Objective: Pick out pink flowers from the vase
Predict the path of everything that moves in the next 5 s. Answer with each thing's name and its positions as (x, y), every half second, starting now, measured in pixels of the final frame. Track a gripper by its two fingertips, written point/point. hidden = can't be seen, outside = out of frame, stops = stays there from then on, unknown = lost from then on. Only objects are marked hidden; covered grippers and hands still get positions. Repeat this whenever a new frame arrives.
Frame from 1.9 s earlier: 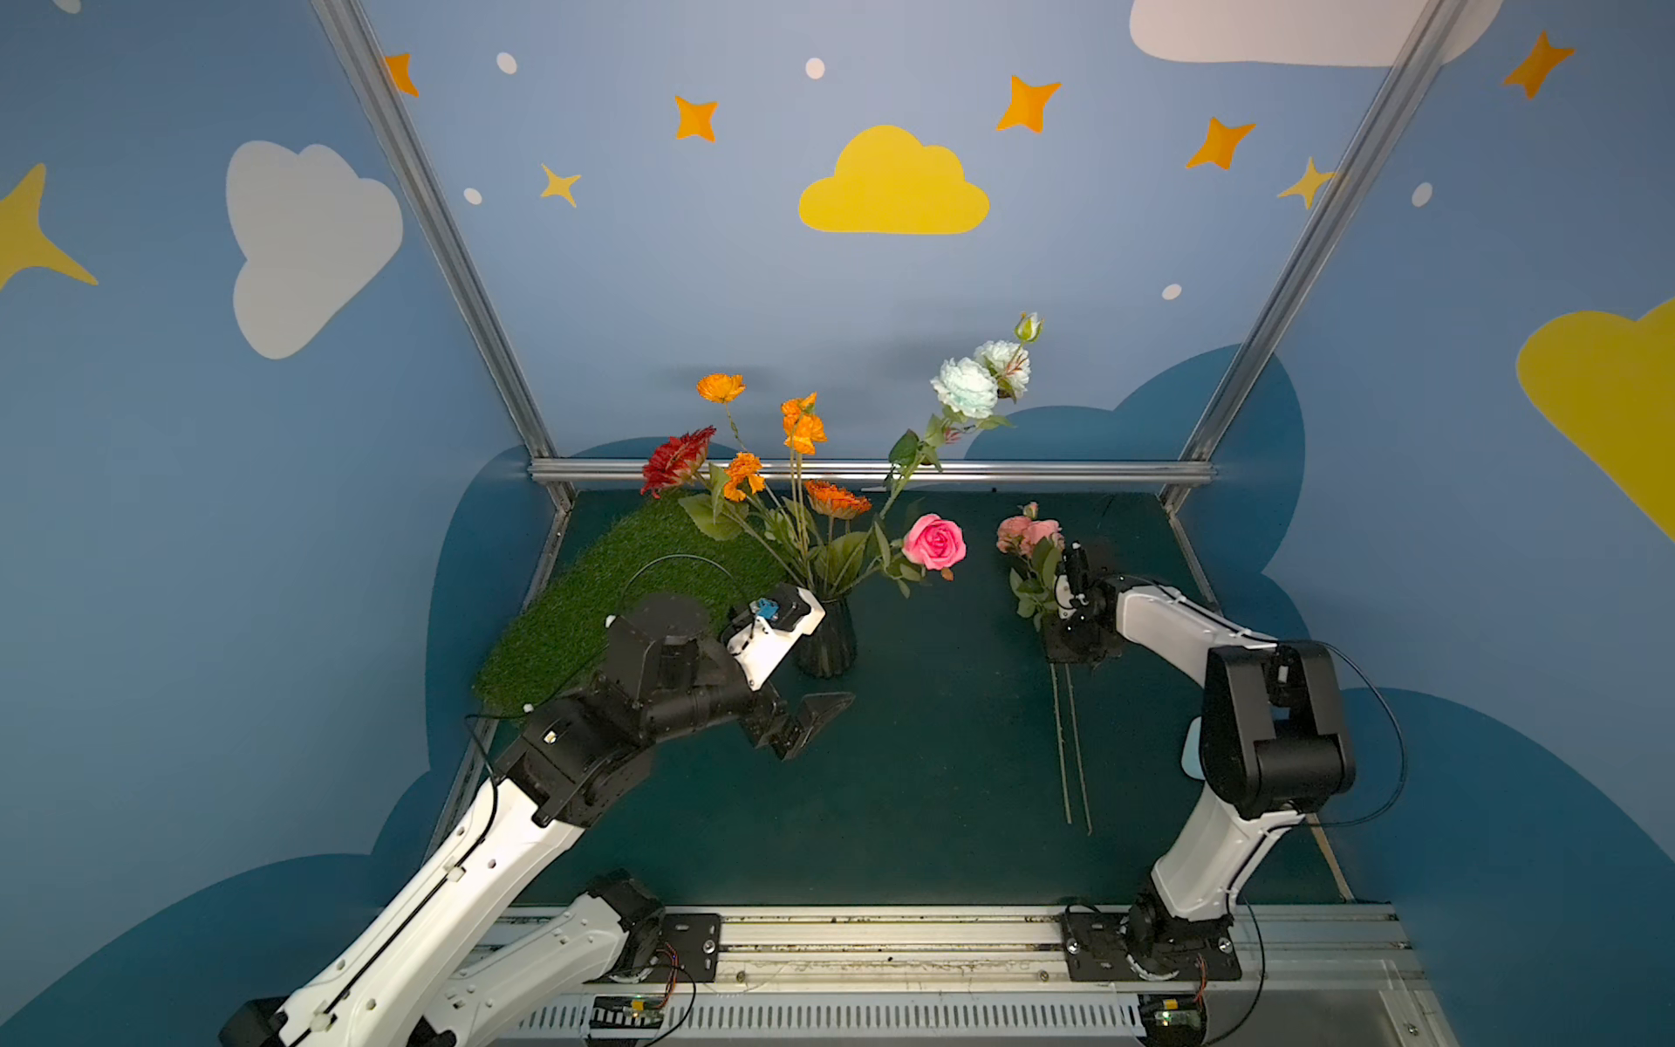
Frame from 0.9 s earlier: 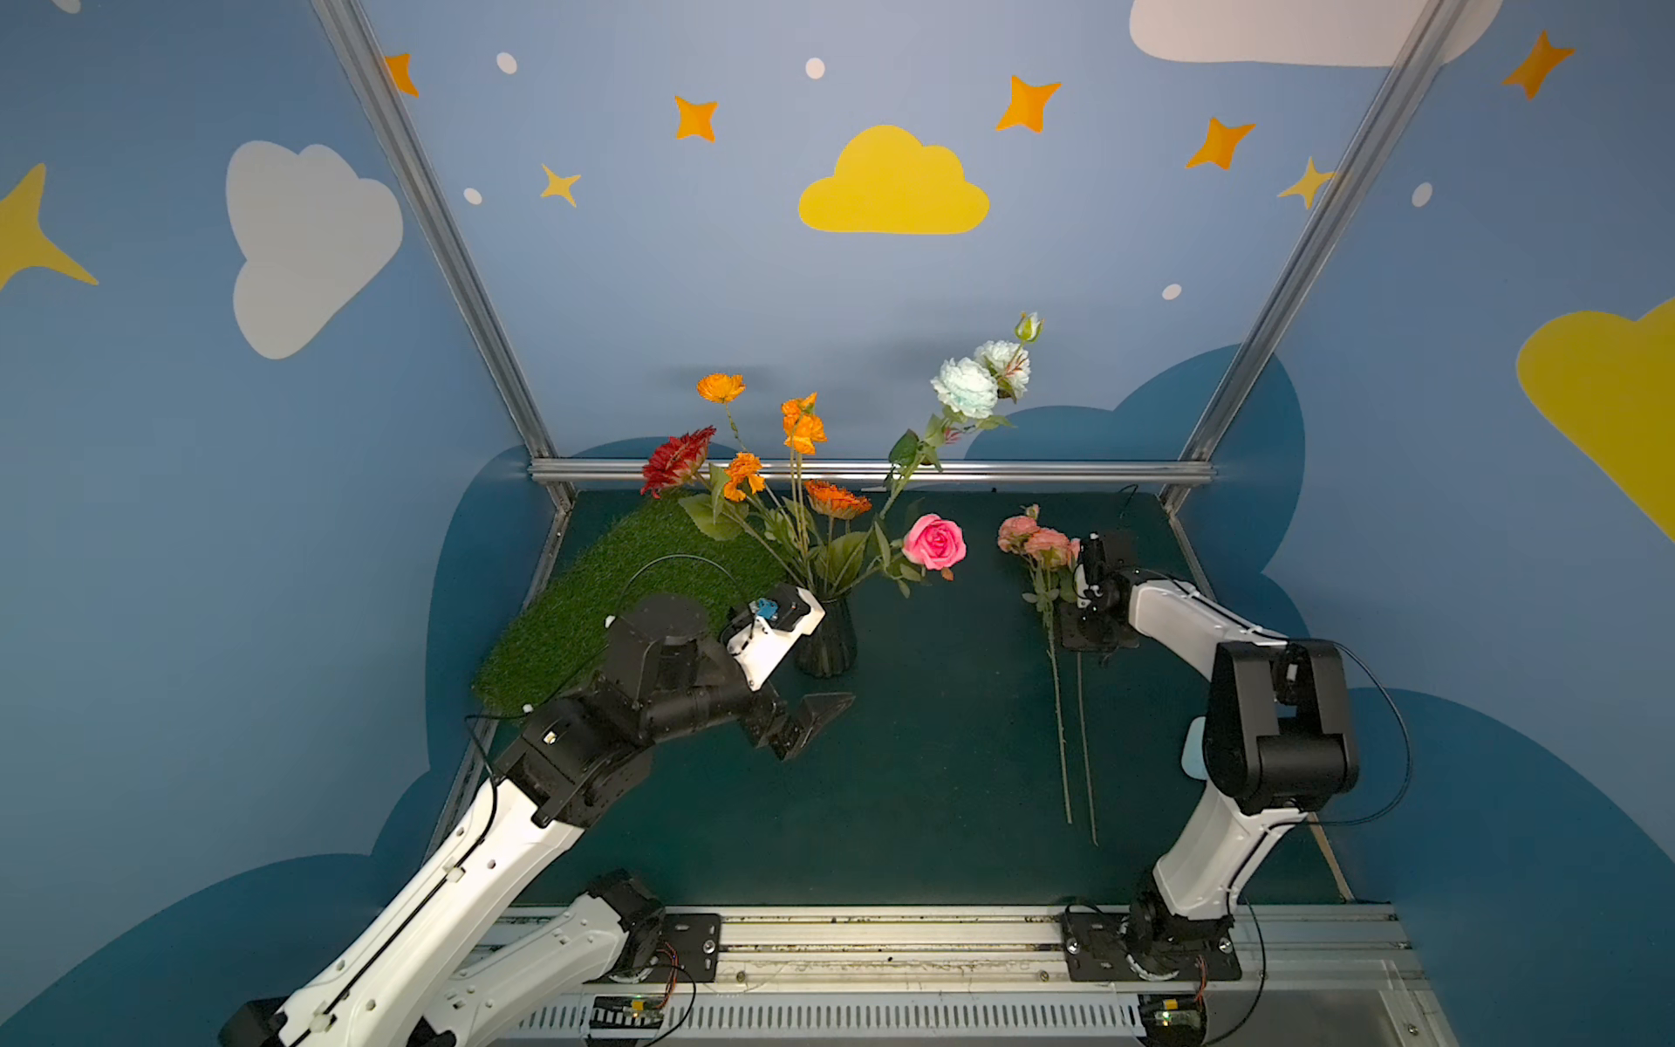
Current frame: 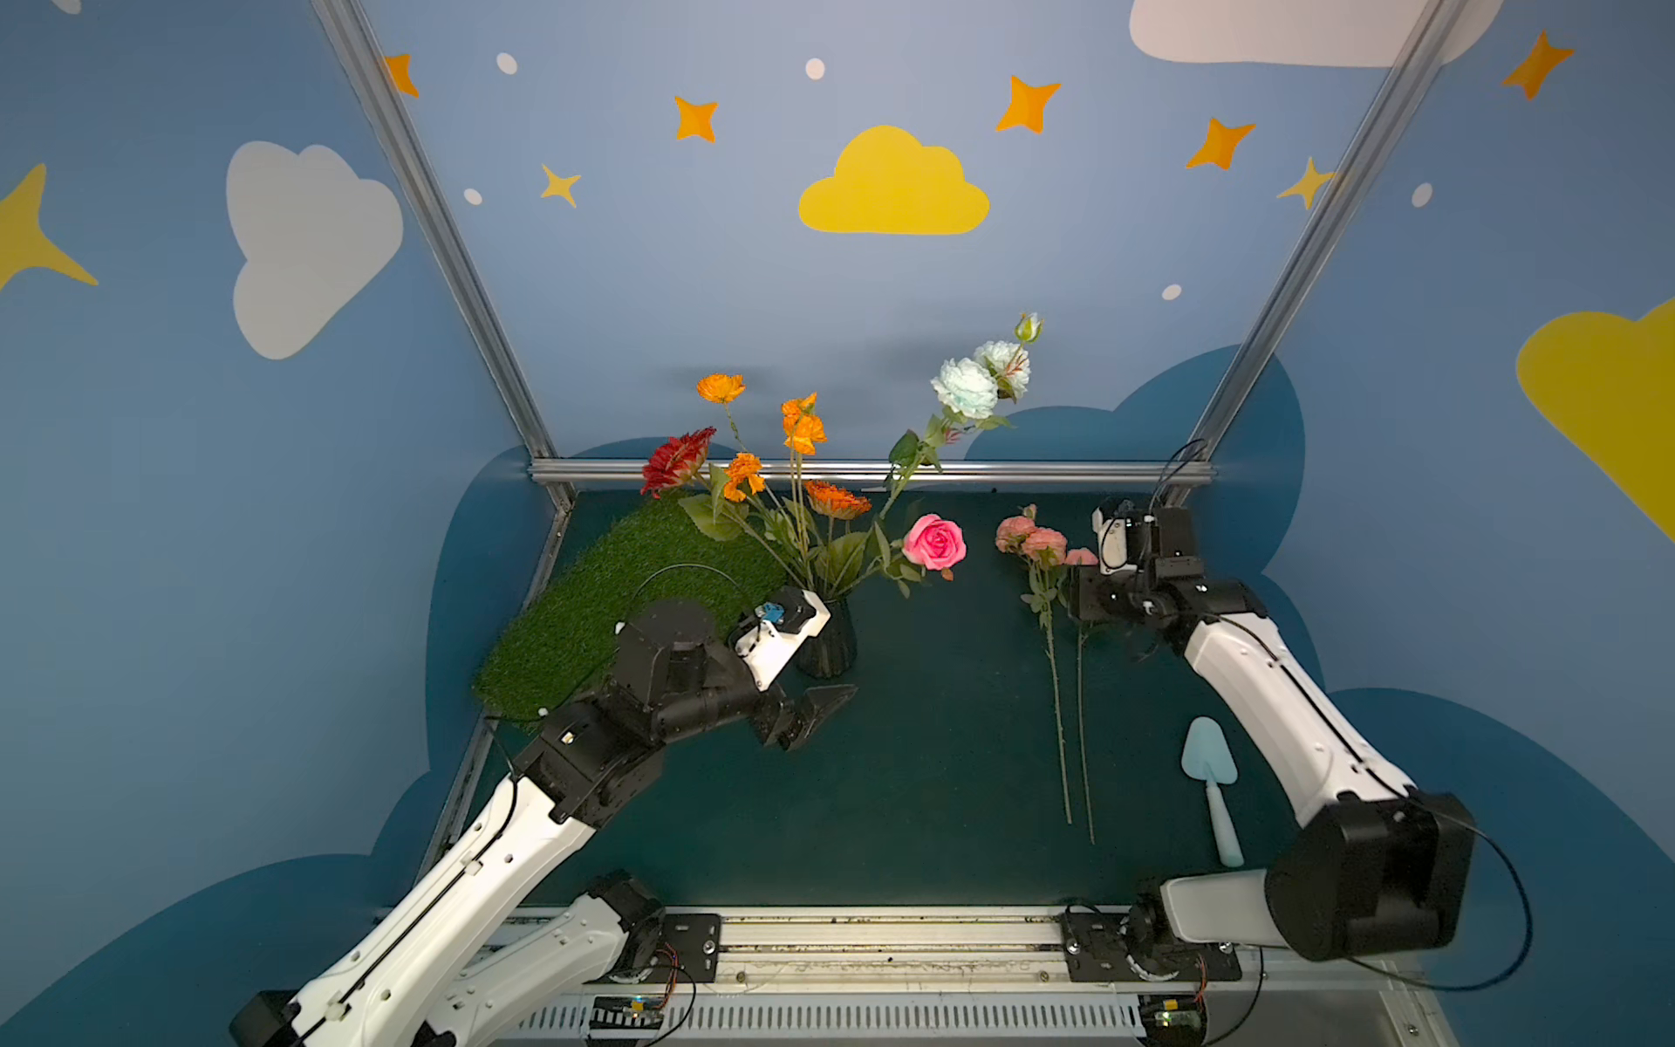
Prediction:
bright pink rose: (890, 568) (890, 568) (890, 568) (890, 568) (890, 568) (889, 567) (881, 553) (868, 538) (853, 512) (830, 485) (798, 456)
left gripper: (806, 644)/(858, 688) (817, 605)/(866, 639) (827, 583)/(876, 613) (835, 573)/(881, 598) (843, 573)/(878, 594) (854, 576)/(873, 588) (857, 574)/(865, 580) (849, 562)/(857, 567) (841, 528)/(849, 534) (818, 495)/(826, 500) (794, 454)/(801, 459)
right gripper: (1076, 615)/(1120, 599) (1026, 675)/(1052, 641) (998, 694)/(1035, 657) (983, 711)/(1019, 669) (968, 719)/(1001, 666) (954, 719)/(987, 661) (947, 715)/(979, 657) (945, 719)/(979, 659) (943, 722)/(974, 662) (939, 720)/(970, 657) (931, 720)/(963, 654)

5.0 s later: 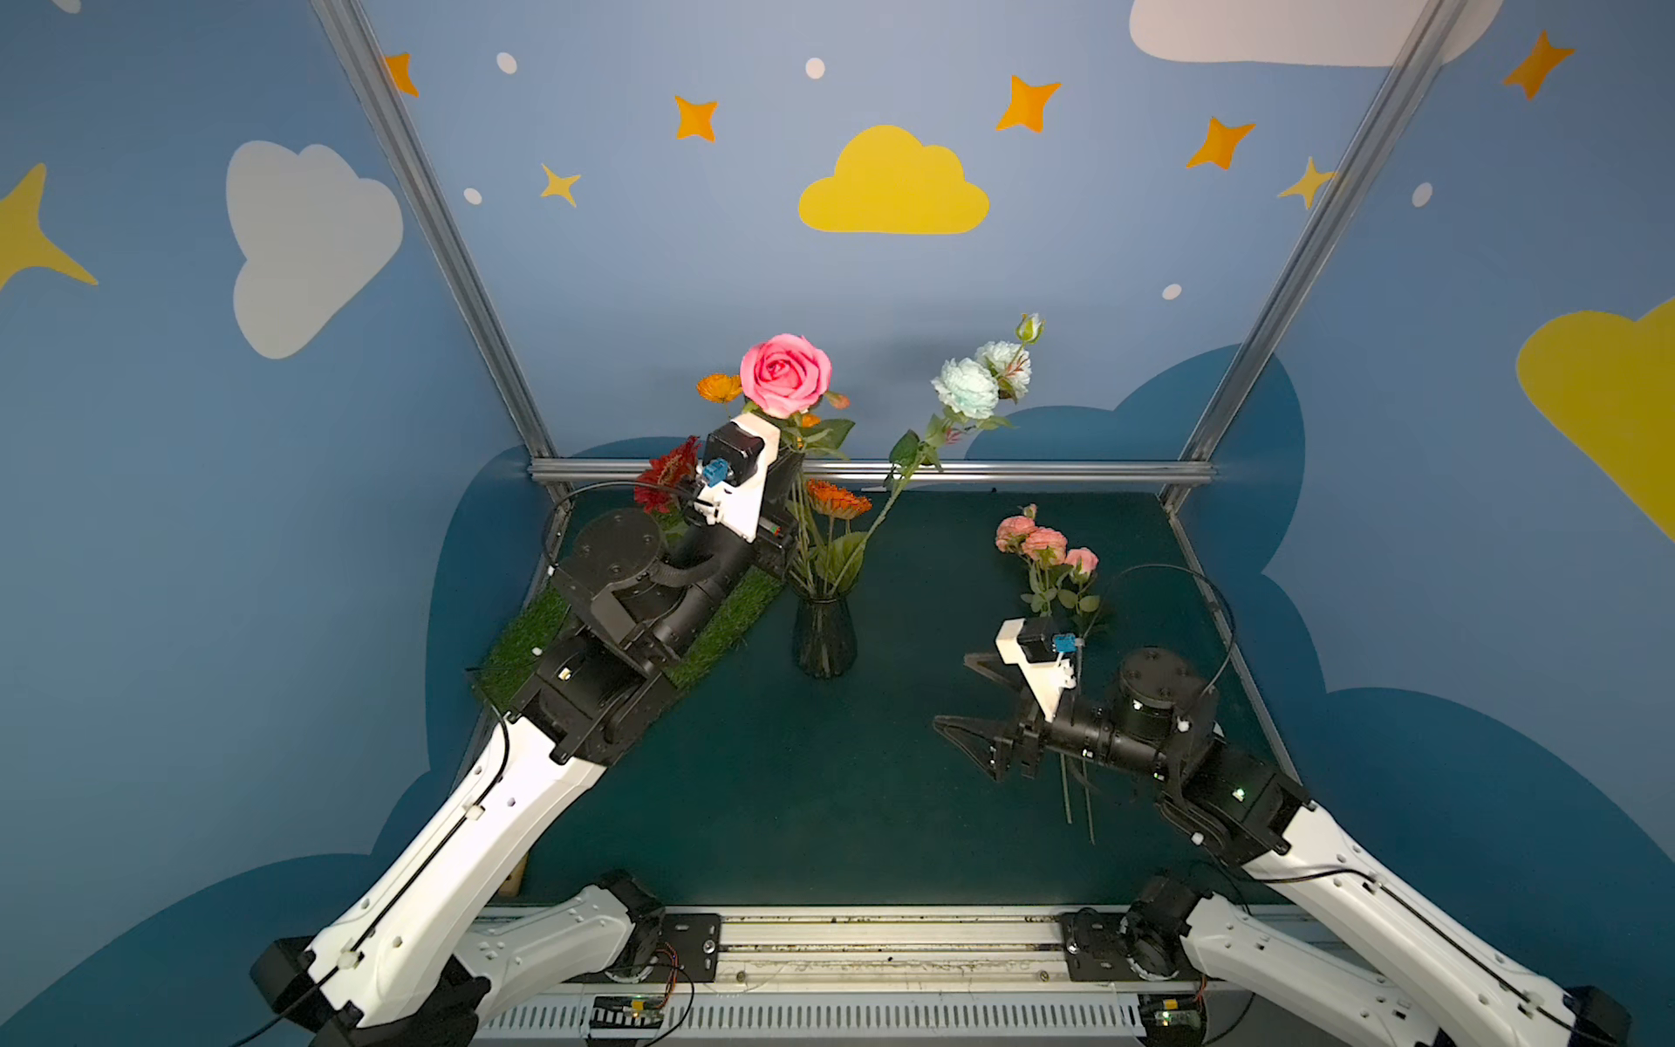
bright pink rose: (801, 458) (762, 432) (803, 453) (852, 521) (865, 536) (869, 543) (877, 550) (881, 547) (884, 549) (916, 537) (1002, 527)
left gripper: (796, 455)/(803, 461) (764, 432)/(772, 437) (813, 469)/(818, 474) (851, 528)/(856, 536) (863, 543)/(868, 551) (868, 549)/(873, 557) (877, 552)/(882, 560) (879, 554)/(884, 562) (858, 540)/(891, 588) (841, 576)/(888, 630) (841, 600)/(891, 654)
right gripper: (932, 720)/(963, 654) (926, 717)/(958, 652) (954, 703)/(988, 629) (924, 672)/(951, 603) (887, 640)/(911, 584) (875, 622)/(894, 579) (877, 612)/(890, 584) (879, 602)/(885, 590) (884, 593)/(889, 585) (914, 581)/(919, 573) (1000, 565)/(1007, 557)

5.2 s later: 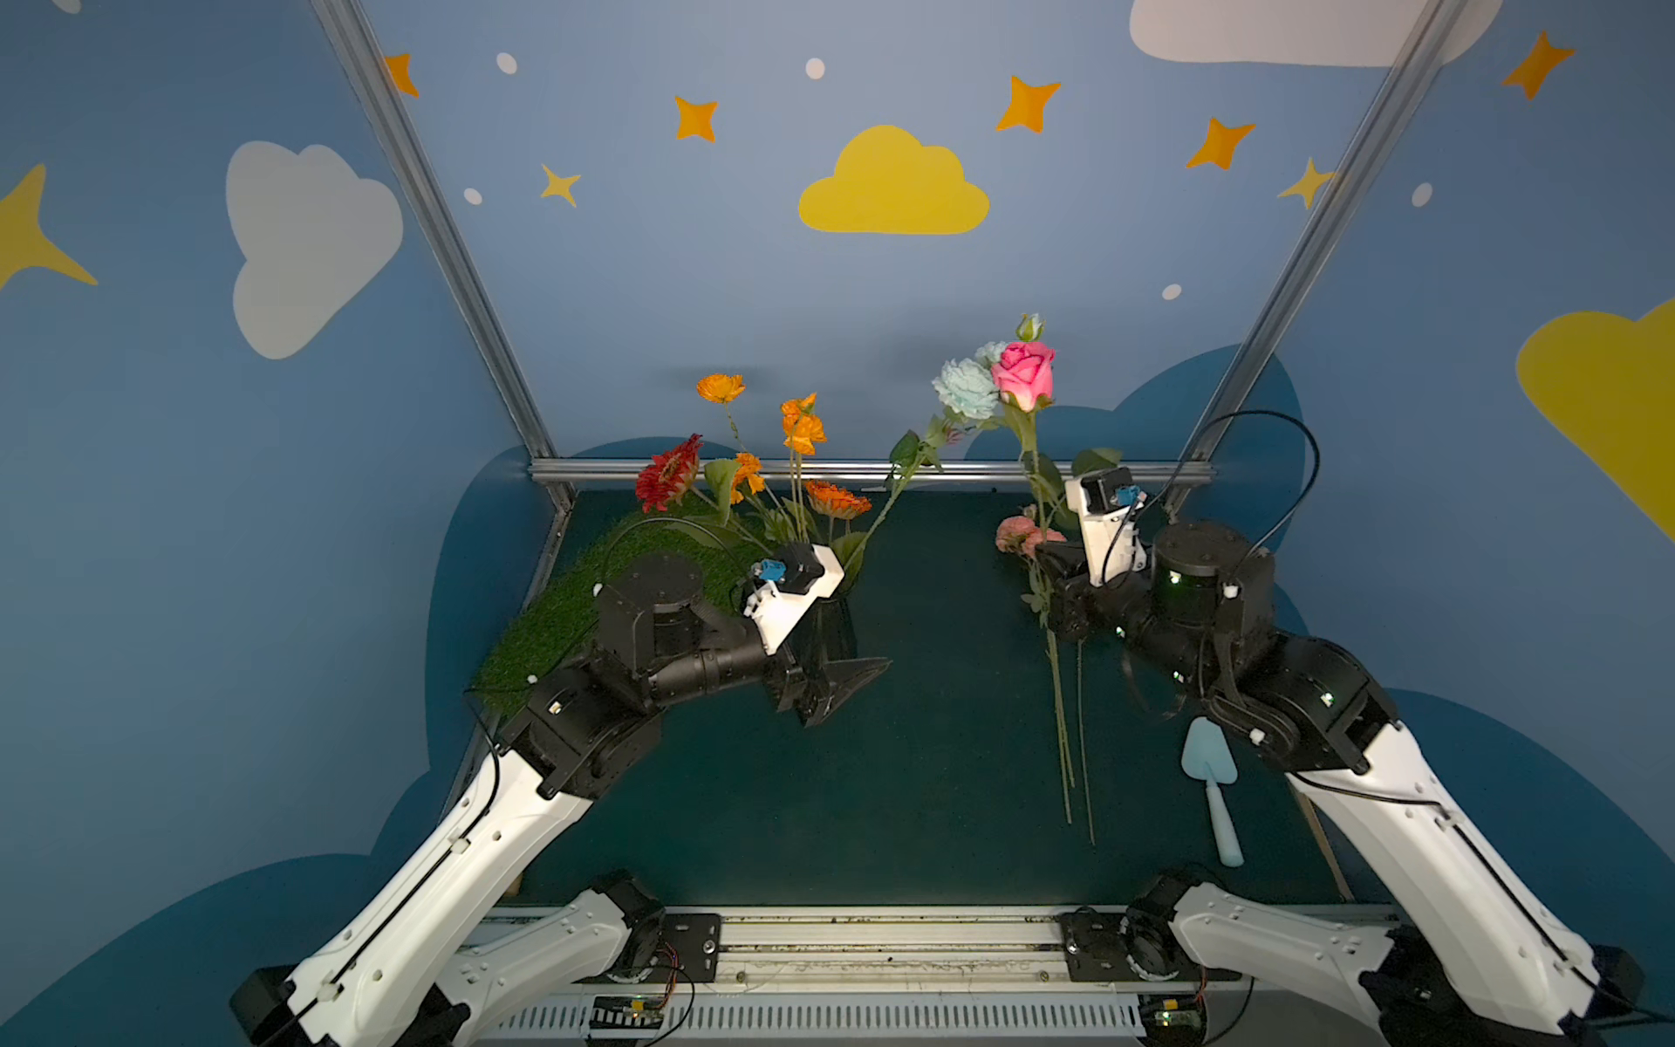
bright pink rose: (1042, 523) (1092, 575) (1086, 606) (1064, 622) (1032, 641) (1020, 650) (1012, 658) stops
left gripper: (843, 607)/(892, 662) (840, 617)/(889, 671) (837, 625)/(886, 677) (835, 628)/(885, 680) (831, 632)/(881, 683) (826, 635)/(876, 685) (821, 638)/(873, 688) (819, 639)/(872, 688) (818, 638)/(871, 687) (817, 636)/(869, 683) (749, 610)/(809, 628)
right gripper: (1039, 558)/(1047, 550) (1088, 584)/(1096, 576) (1083, 604)/(1091, 597) (1059, 611)/(1067, 606) (1025, 619)/(1033, 614) (1012, 625)/(1021, 621) (1004, 632)/(1015, 629) (998, 634)/(1019, 631) (995, 624)/(1027, 610) (995, 601)/(1023, 571) (1015, 602)/(1055, 573)

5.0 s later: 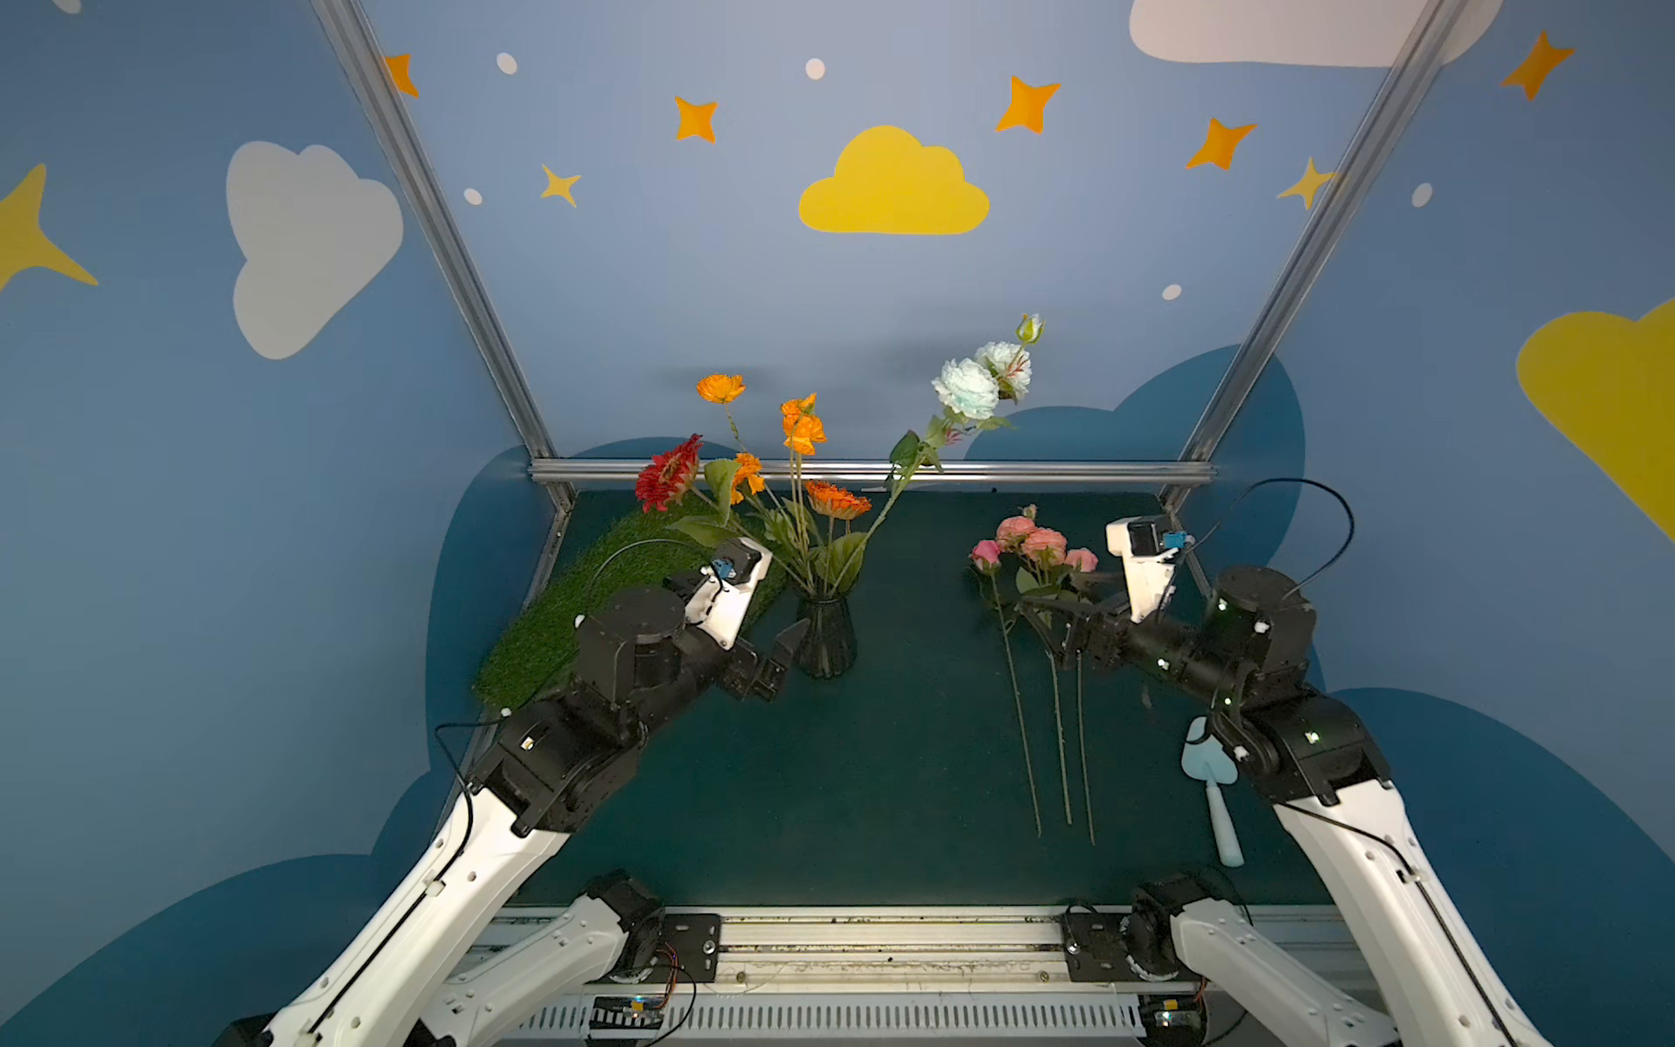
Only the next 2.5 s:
left gripper: (749, 610)/(809, 628) (665, 632)/(730, 638) (653, 650)/(715, 652) stops
right gripper: (1015, 602)/(1055, 573) (1072, 644)/(1123, 630) (1102, 667)/(1155, 659) (1081, 679)/(1139, 674) (1063, 669)/(1121, 663) (1050, 660)/(1107, 654)

